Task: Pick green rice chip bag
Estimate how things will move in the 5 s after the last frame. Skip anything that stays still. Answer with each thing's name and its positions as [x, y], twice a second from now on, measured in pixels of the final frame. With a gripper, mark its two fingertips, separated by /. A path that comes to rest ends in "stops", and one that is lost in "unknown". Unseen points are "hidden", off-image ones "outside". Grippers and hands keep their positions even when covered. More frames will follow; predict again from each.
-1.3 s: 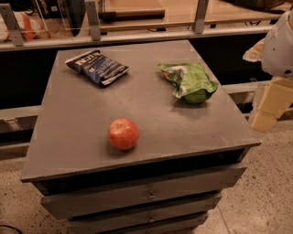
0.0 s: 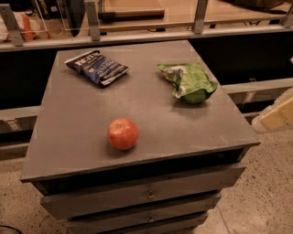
robot gripper: [255, 125]/[291, 60] [250, 120]/[291, 62] [248, 118]/[291, 63] [238, 116]/[285, 64] [227, 110]/[272, 62] [216, 105]/[258, 61] [209, 102]/[248, 63] [202, 103]/[236, 64] [197, 103]/[229, 65] [196, 103]/[224, 67] [193, 102]/[218, 71]

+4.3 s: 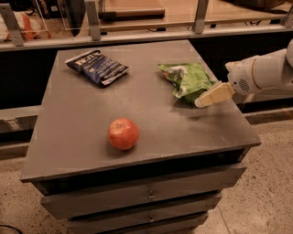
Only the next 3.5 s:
green rice chip bag: [189, 82] [189, 82] [189, 80] [187, 78] [182, 76] [171, 66] [161, 58] [151, 53]
robot gripper: [196, 103]/[226, 66] [194, 103]/[220, 70] [193, 101]/[213, 75] [193, 97]/[207, 78] [192, 91]/[202, 76] [183, 81]/[193, 65] [176, 74]/[185, 56] [169, 69]/[178, 51]

